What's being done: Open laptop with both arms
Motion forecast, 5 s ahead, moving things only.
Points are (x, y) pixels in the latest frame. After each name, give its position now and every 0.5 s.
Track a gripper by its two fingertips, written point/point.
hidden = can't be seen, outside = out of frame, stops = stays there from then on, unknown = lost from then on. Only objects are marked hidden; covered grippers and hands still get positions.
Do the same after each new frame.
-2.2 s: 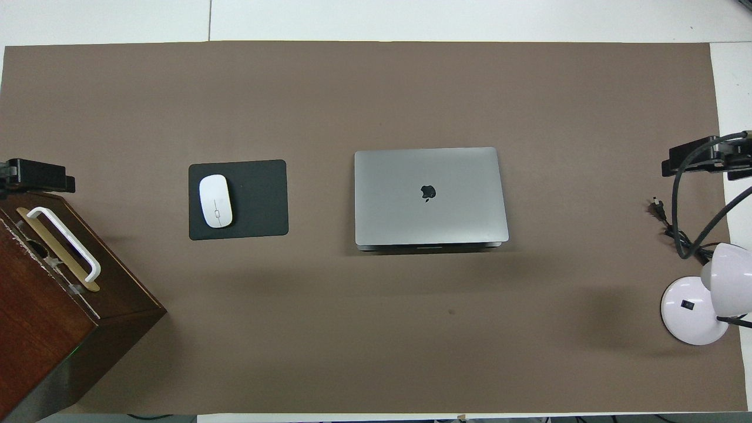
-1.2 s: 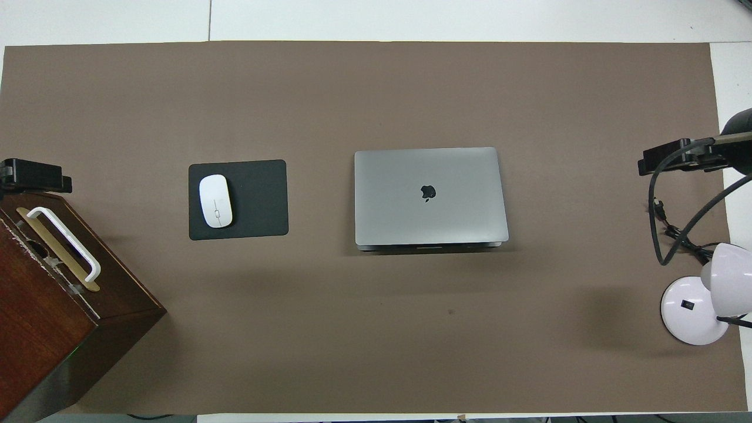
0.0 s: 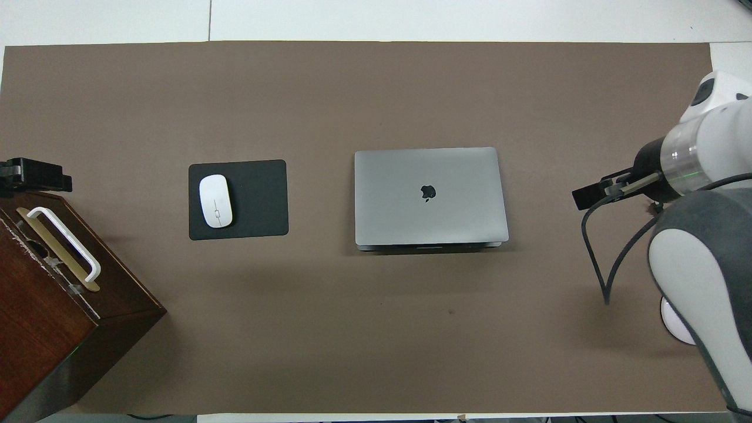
robot's left gripper: (60, 184)/(22, 188) (44, 173)/(43, 173) (101, 161)/(100, 161) (161, 189)/(161, 189) (214, 203)/(214, 203) (261, 228)/(261, 228) (309, 246)/(309, 246) (342, 264)/(341, 264) (348, 256)/(348, 256) (355, 256)/(355, 256) (365, 252)/(364, 251)
robot's right gripper: (615, 183)/(563, 205) (571, 195)/(526, 227) (528, 213)/(489, 250) (511, 227)/(479, 265) (502, 228)/(475, 267) (488, 232)/(464, 269) (482, 233)/(459, 267) stops

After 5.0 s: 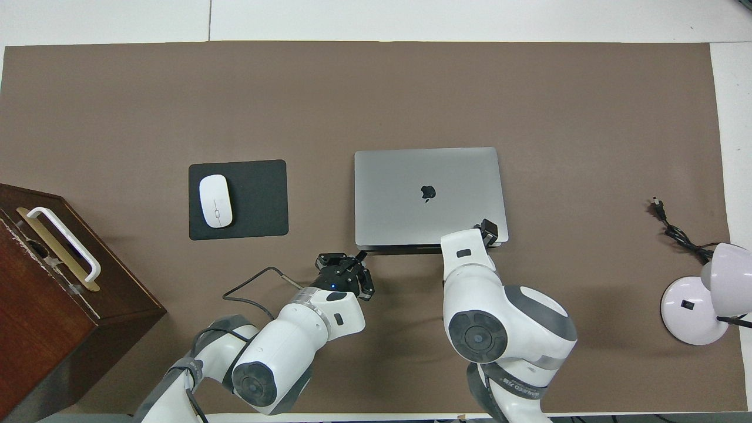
silver laptop: (430, 199) (430, 199) (430, 199) (430, 199) (431, 199) (432, 199) (432, 198) (432, 196) (432, 187) (432, 173) (432, 172)
robot's right gripper: (478, 228)/(456, 262) (477, 227)/(455, 261) (476, 225)/(454, 259) (474, 214)/(451, 248) (473, 206)/(450, 239) (473, 191)/(449, 225) (476, 172)/(451, 207) (516, 119)/(486, 159) (538, 89)/(505, 130) (542, 74)/(508, 114) (545, 73)/(509, 111)

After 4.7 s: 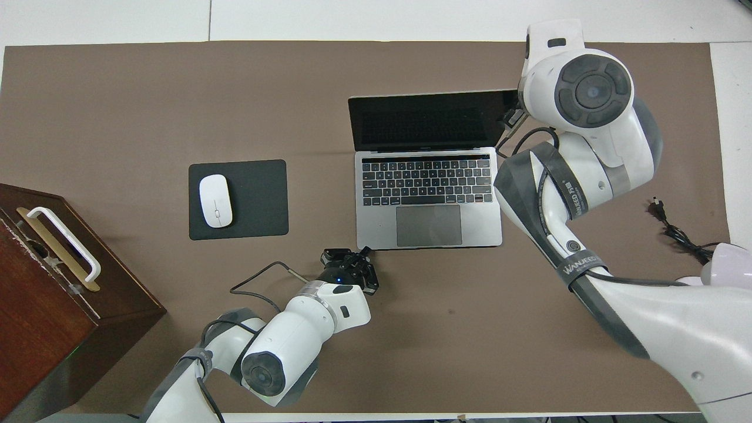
robot's left gripper: (368, 248)/(367, 248) (368, 248)/(367, 248) (369, 246)/(369, 246) (364, 240)/(364, 240) (321, 243)/(320, 243) (260, 230)/(225, 221) (185, 210)/(131, 210) (102, 186)/(46, 196) (60, 182)/outside (58, 192)/outside (58, 196)/outside
robot's right gripper: (546, 69)/(511, 109) (549, 79)/(511, 116) (563, 100)/(522, 136) (582, 135)/(535, 165) (599, 164)/(543, 184) (638, 184)/(576, 199) (648, 205)/(583, 215) (656, 213)/(592, 220) (656, 215)/(592, 223) (660, 208)/(596, 213) (672, 205)/(607, 203)

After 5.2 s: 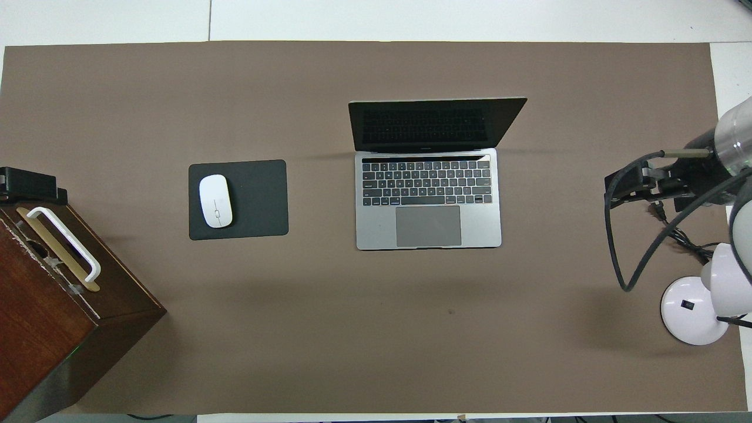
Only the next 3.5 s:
robot's right gripper: (678, 204)/(612, 199) (686, 205)/(621, 195) (691, 199)/(624, 190) (690, 196)/(623, 187) (686, 194)/(621, 184) (687, 194)/(622, 184) (688, 191)/(623, 181) (698, 178)/(634, 166)

